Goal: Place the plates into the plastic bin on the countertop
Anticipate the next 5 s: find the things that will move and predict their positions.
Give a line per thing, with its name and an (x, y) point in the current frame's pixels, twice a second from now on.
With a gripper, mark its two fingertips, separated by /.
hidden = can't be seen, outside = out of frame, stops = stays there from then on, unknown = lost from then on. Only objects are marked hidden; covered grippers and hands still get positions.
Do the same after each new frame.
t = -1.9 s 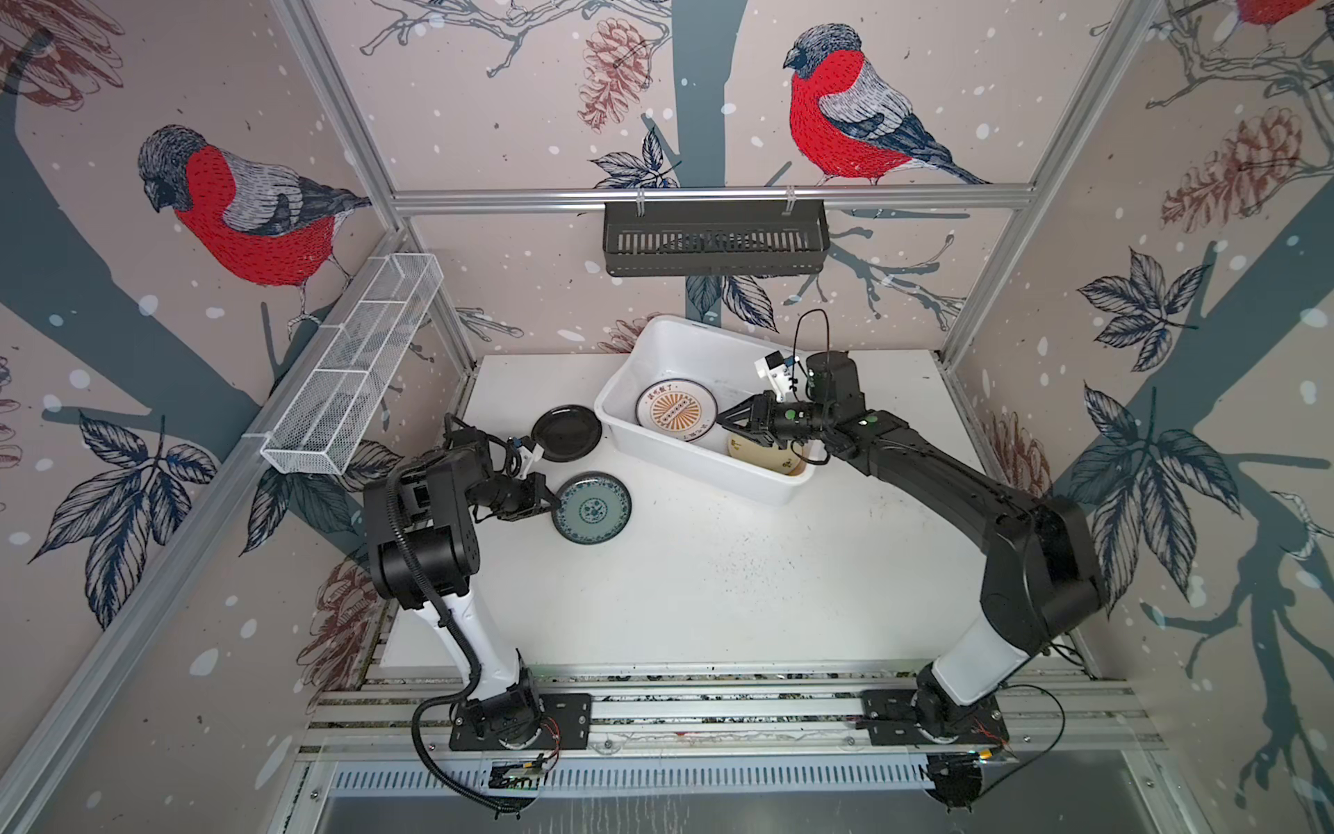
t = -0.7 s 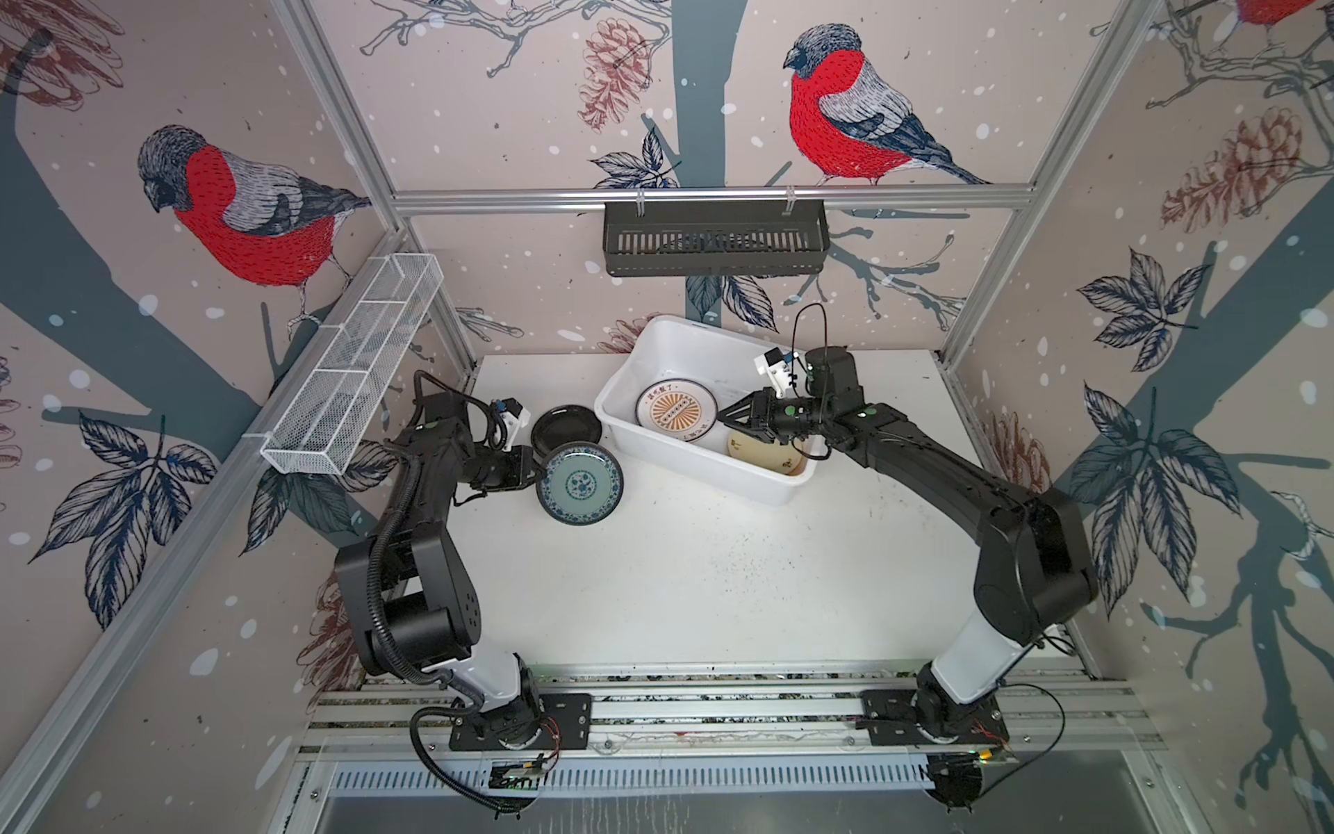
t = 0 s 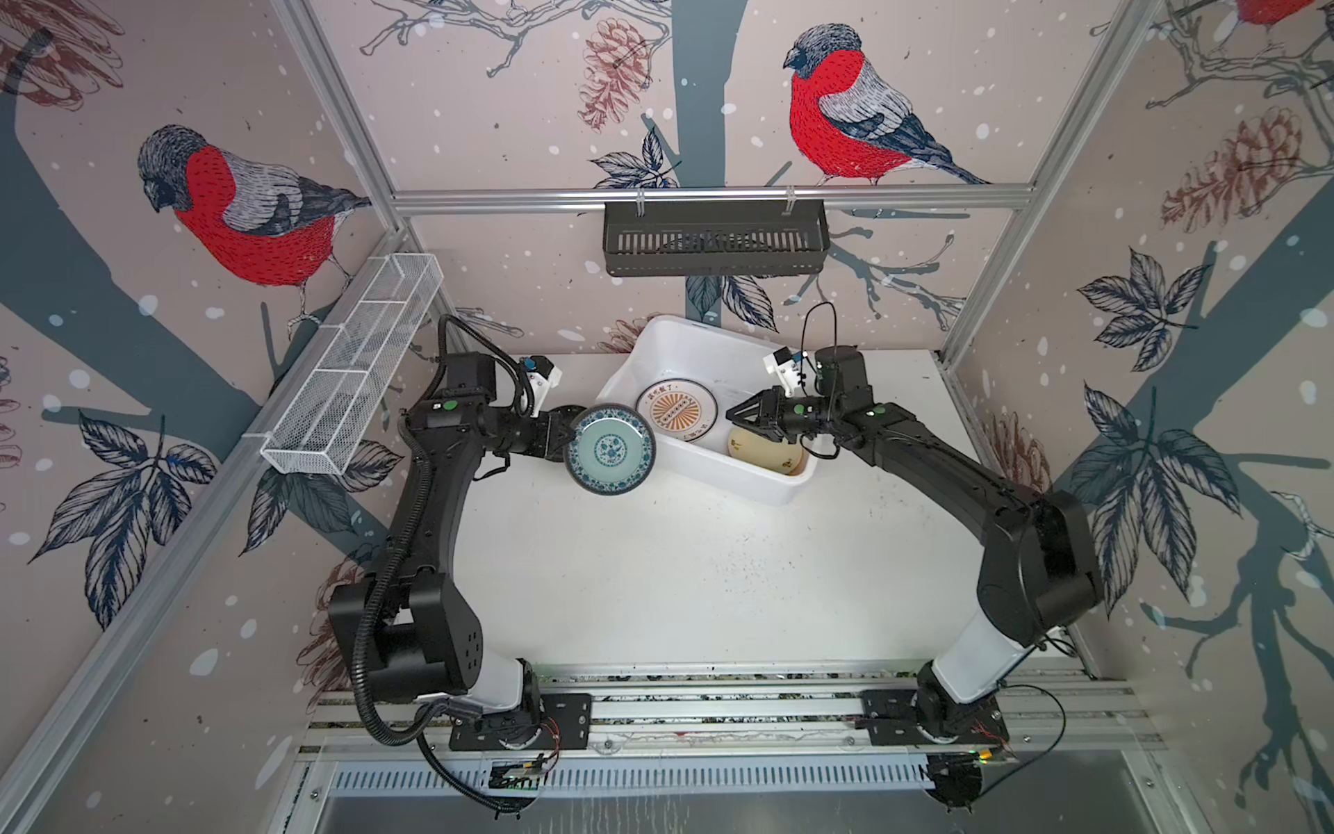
teal patterned plate: (609, 448) (642, 417) (696, 392) (736, 402) (746, 415) (757, 427) (759, 434) (759, 438) stops
robot's left gripper: (572, 434)/(574, 435) (607, 402)/(610, 402) (662, 373)/(665, 374) (706, 383)/(708, 384) (730, 393)/(732, 394) (730, 409)/(732, 410) (732, 416)/(734, 417) (732, 421)/(735, 421) (731, 424)/(735, 425) stops
robot's right gripper: (730, 413)/(734, 417) (743, 415)/(748, 419) (774, 433)/(780, 437) (805, 453)/(813, 459) (825, 471)/(832, 478) stops

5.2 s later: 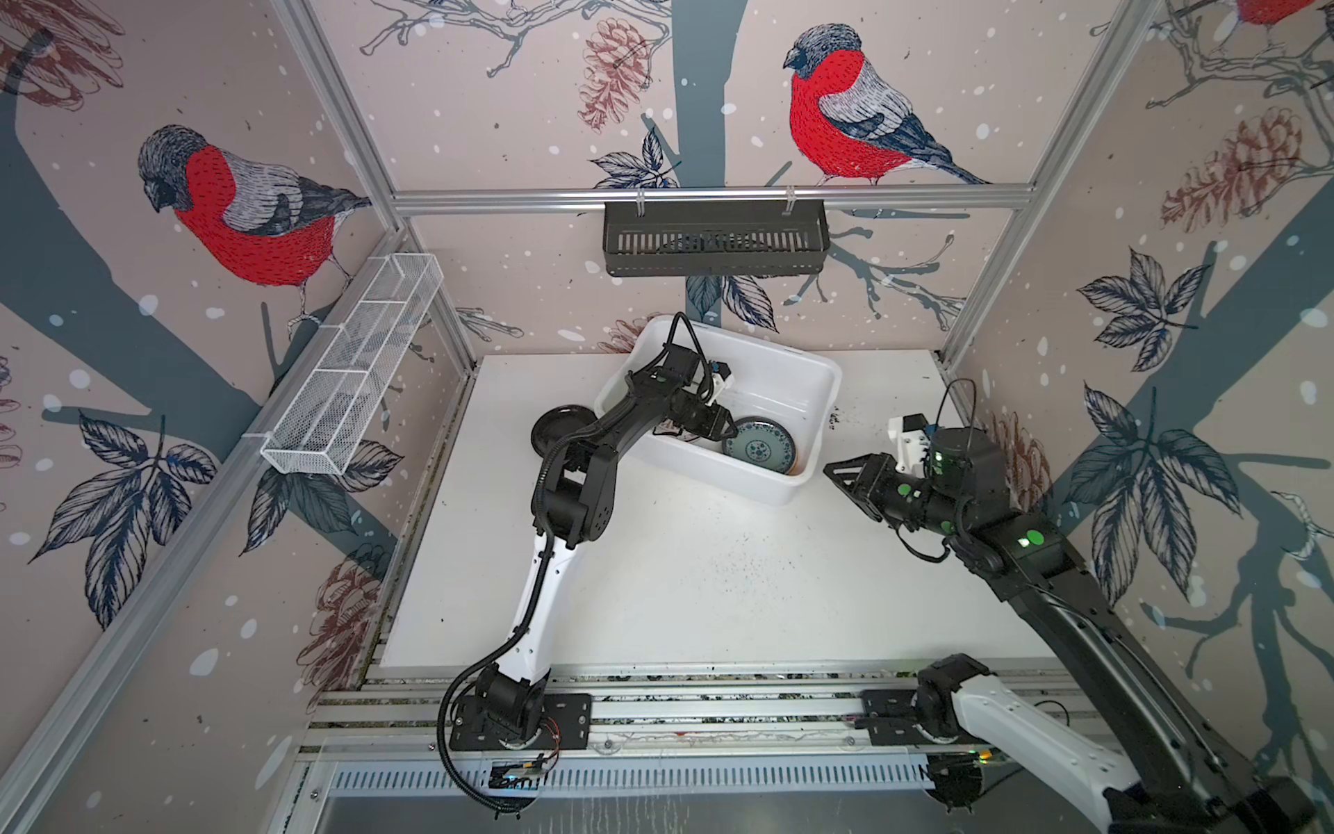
robot's left gripper: (723, 428)/(738, 433) (723, 424)/(740, 431) (704, 389)/(725, 402) (654, 363)/(678, 378) (572, 370)/(607, 381) (534, 408)/(570, 408) (524, 418)/(554, 412) (520, 420)/(546, 416) (523, 427)/(545, 425) (527, 437)/(546, 434) (537, 440)/(553, 437)
robot's right gripper: (823, 469)/(829, 477) (821, 468)/(828, 477) (824, 440)/(833, 449) (806, 427)/(815, 434) (784, 406)/(792, 412) (750, 390)/(757, 395) (745, 407)/(752, 412) (746, 413)/(754, 418) stops

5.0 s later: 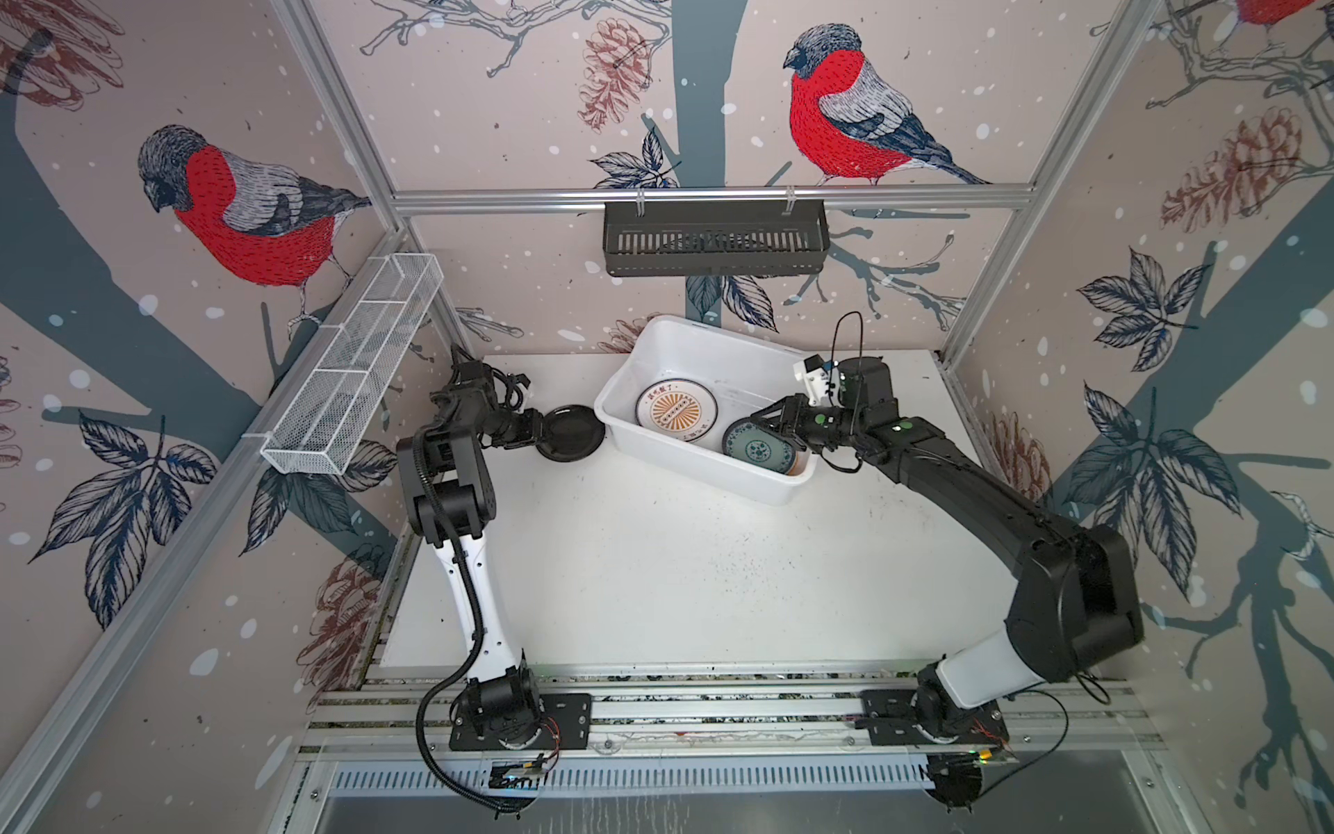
robot's left gripper: (537, 440)/(553, 437) (543, 441)/(556, 439) (551, 447)/(563, 442) (556, 449)/(564, 443) (559, 448)/(563, 445) (546, 453)/(552, 449) (547, 448)/(555, 441) (549, 447)/(552, 444) (545, 441)/(547, 440) (535, 446)/(537, 445) (535, 460)/(537, 459)

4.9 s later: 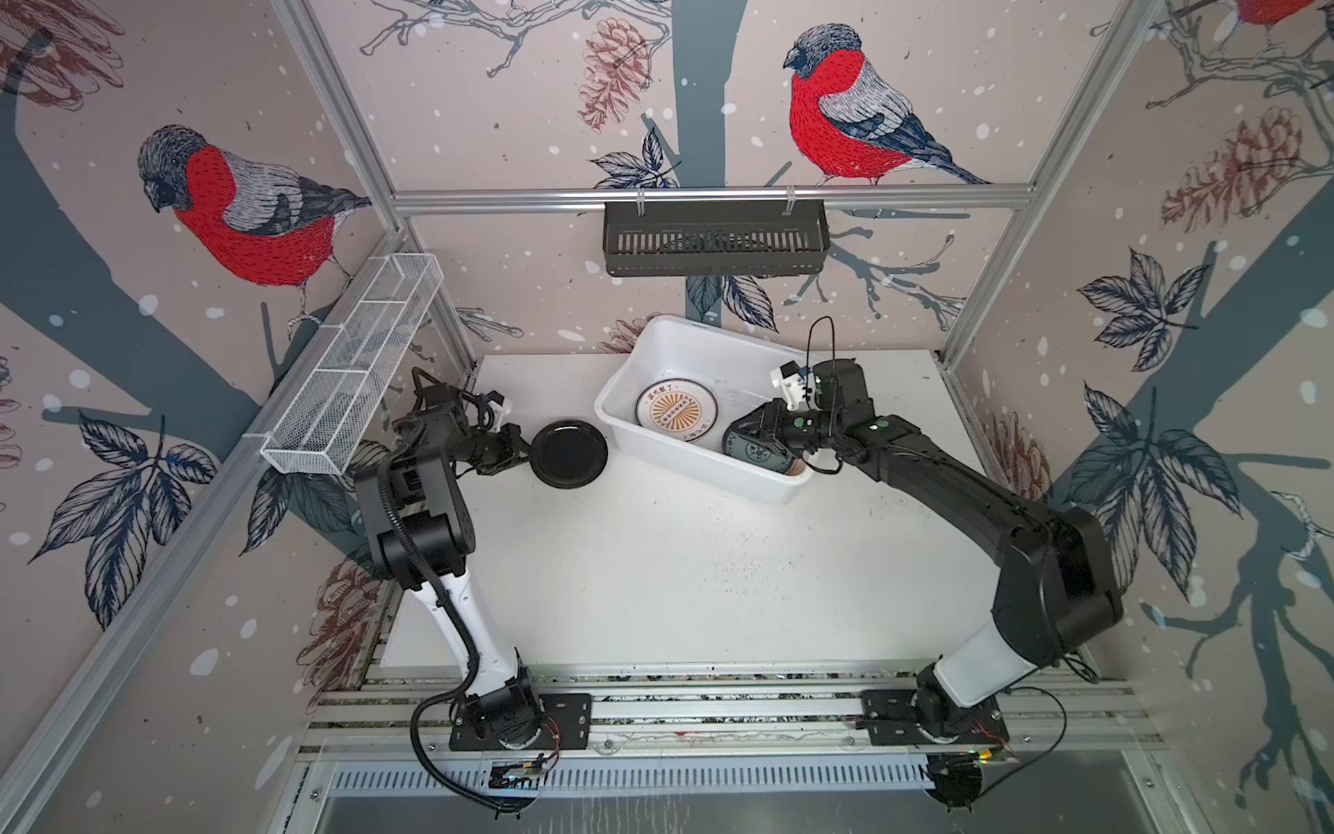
black plate: (567, 452) (569, 458) (573, 460) (587, 441) (602, 422) (656, 390) (701, 393) (737, 409) (755, 424) (757, 430) (757, 435)
robot's left gripper: (535, 455)/(537, 454) (536, 463)/(539, 462) (536, 453)/(538, 453) (540, 438)/(543, 439) (565, 410)/(568, 411) (625, 370)/(627, 371) (671, 375)/(673, 376) (713, 394)/(715, 394) (726, 408)/(728, 409) (733, 415)/(735, 416) (732, 421)/(734, 421)
robot's right gripper: (733, 425)/(739, 430) (732, 425)/(738, 430) (738, 416)/(744, 421) (745, 417)/(753, 422) (762, 410)/(769, 415) (787, 416)/(795, 420) (805, 422)/(813, 428) (819, 433)/(827, 440) stops

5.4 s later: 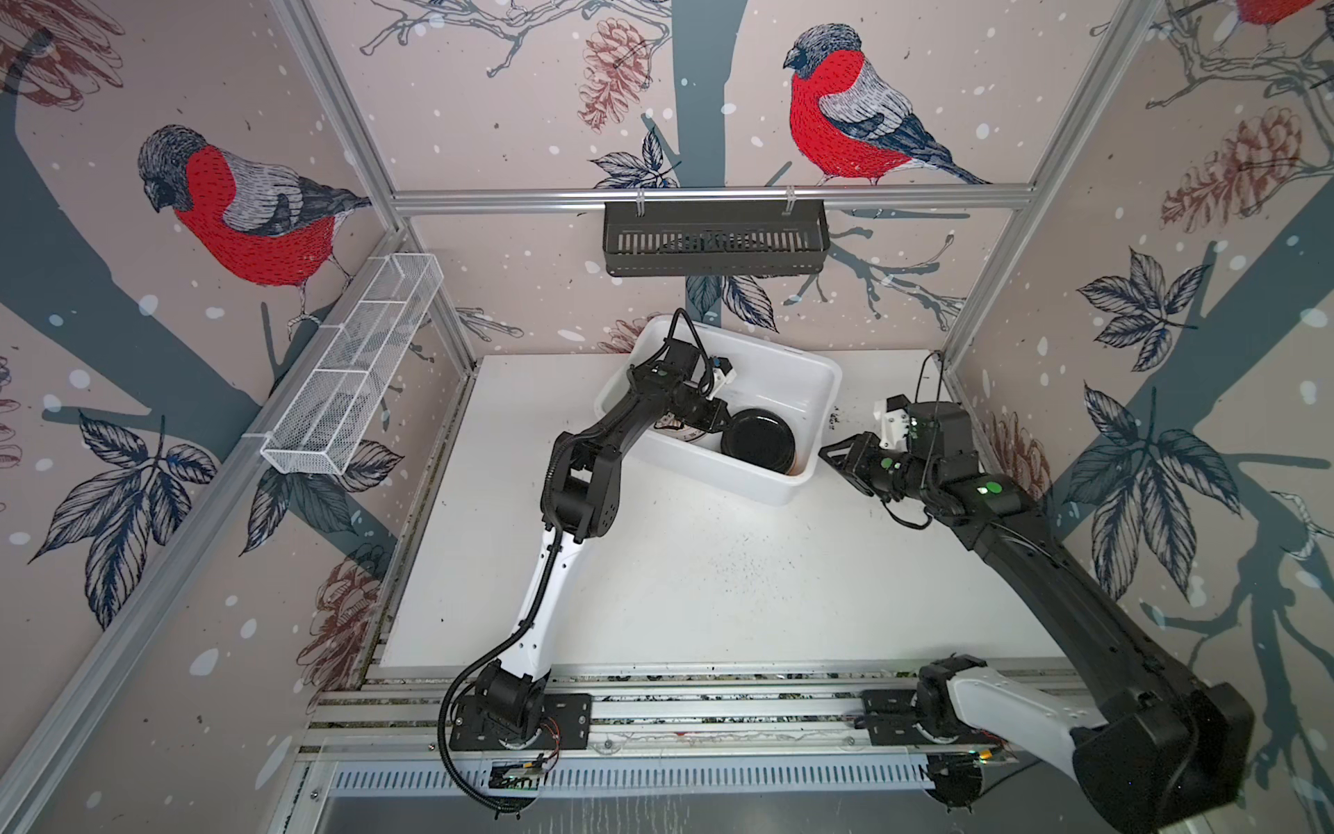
robot's left gripper: (730, 425)/(735, 426) (727, 429)/(736, 432) (721, 422)/(740, 429) (725, 424)/(744, 431) (730, 431)/(748, 438) (717, 400)/(737, 411) (680, 345)/(707, 363) (589, 330)/(630, 349) (495, 388)/(553, 390) (459, 454)/(516, 440) (505, 501)/(556, 497)
robot's right gripper: (819, 451)/(827, 458) (820, 454)/(828, 462) (821, 453)/(829, 461) (822, 457)/(830, 465) (822, 457)/(830, 465) (824, 452)/(834, 462) (846, 416)/(877, 442) (864, 393)/(898, 417) (883, 397)/(925, 417) (891, 404)/(939, 421) (880, 452)/(934, 464)

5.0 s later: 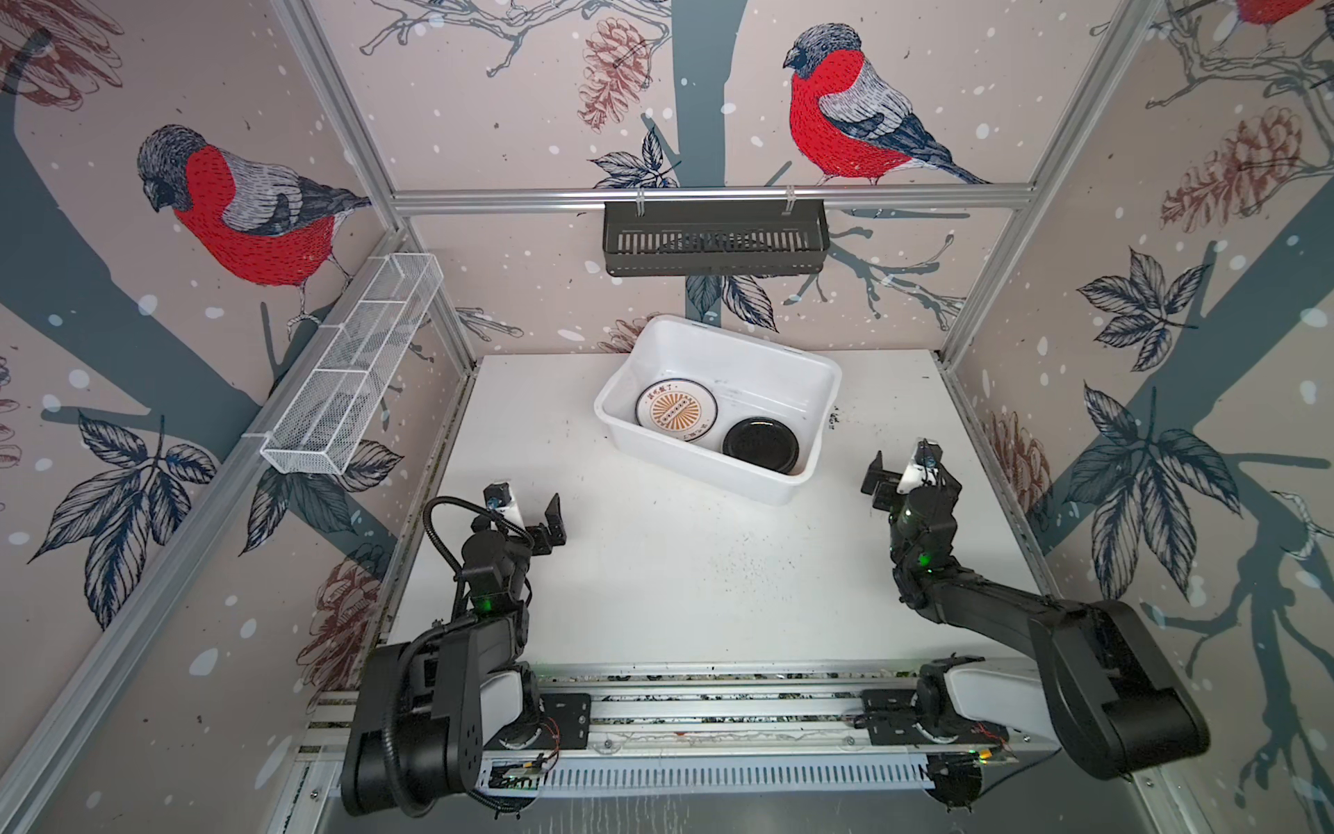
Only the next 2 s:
robot's left gripper: (505, 501)/(556, 497) (506, 499)/(556, 493) (510, 471)/(561, 469) stops
robot's right gripper: (880, 452)/(934, 464) (895, 477)/(950, 491) (890, 464)/(943, 476) stops

